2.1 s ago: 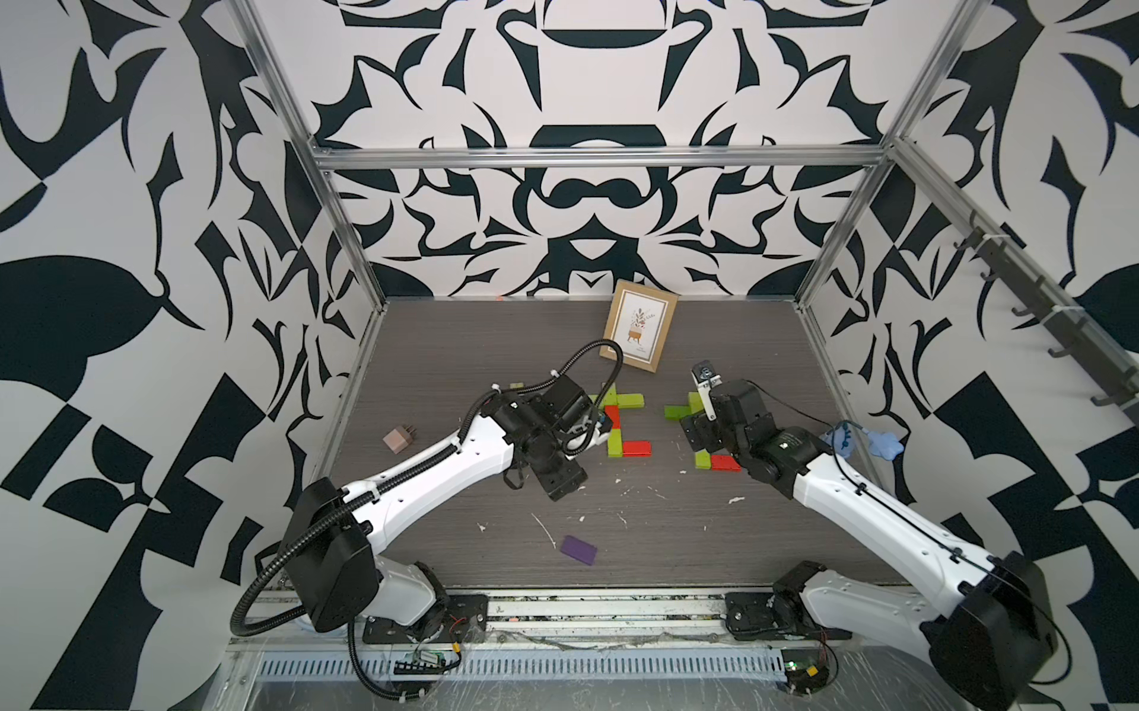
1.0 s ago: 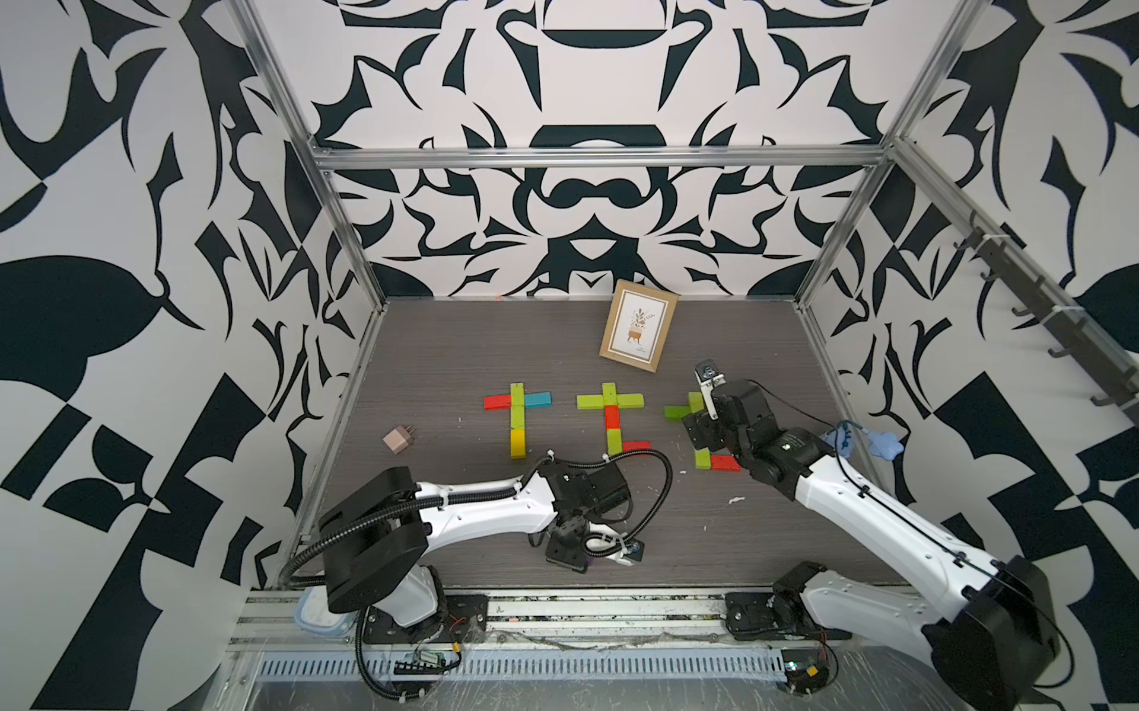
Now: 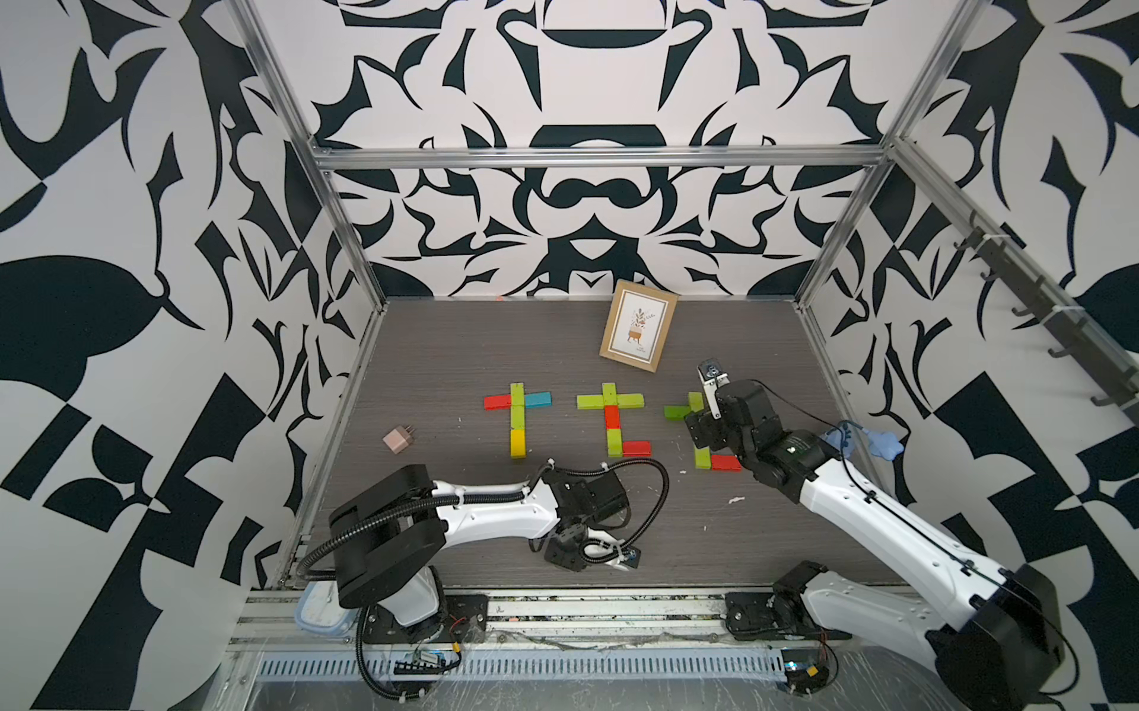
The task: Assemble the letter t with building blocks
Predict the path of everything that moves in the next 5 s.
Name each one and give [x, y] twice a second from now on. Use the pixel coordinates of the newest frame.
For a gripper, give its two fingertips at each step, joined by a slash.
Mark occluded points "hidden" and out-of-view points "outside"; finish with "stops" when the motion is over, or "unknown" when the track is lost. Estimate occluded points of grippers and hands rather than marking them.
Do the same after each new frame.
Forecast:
robot's left gripper: [583, 545]/[577, 562] [579, 515]/[575, 531] [575, 458]/[573, 473] [566, 443]/[564, 457] [556, 443]/[553, 457] [551, 443]/[549, 456] [544, 443]/[542, 456] stops

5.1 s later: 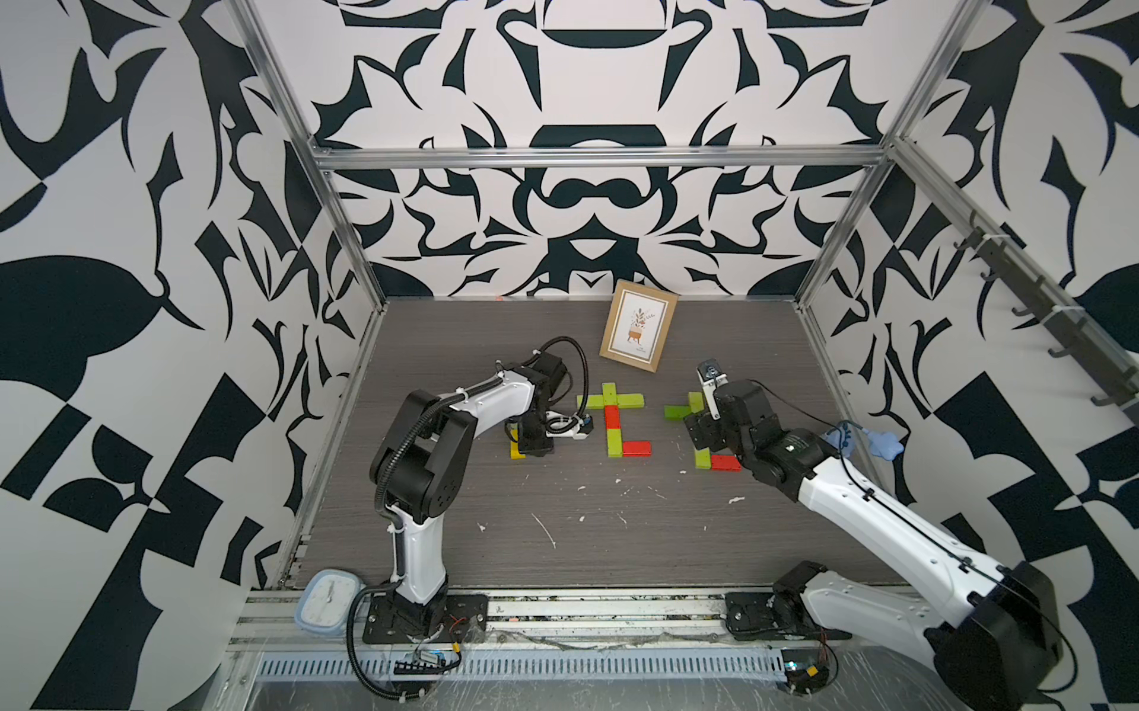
robot's left gripper: [540, 440]/[540, 453] [539, 441]/[540, 454] [538, 439]/[539, 462] [542, 421]/[546, 453] [486, 345]/[518, 369] [432, 398]/[479, 403] [438, 399]/[483, 402] [433, 401]/[477, 401] [434, 401]/[478, 401] [445, 399]/[488, 404] [445, 400]/[487, 405]
robot's right gripper: [693, 415]/[739, 396] [693, 415]/[739, 396] [693, 415]/[739, 396] [693, 415]/[740, 396] [694, 398]/[743, 383] [722, 390]/[772, 388] [721, 414]/[766, 415] [726, 405]/[771, 408] stops

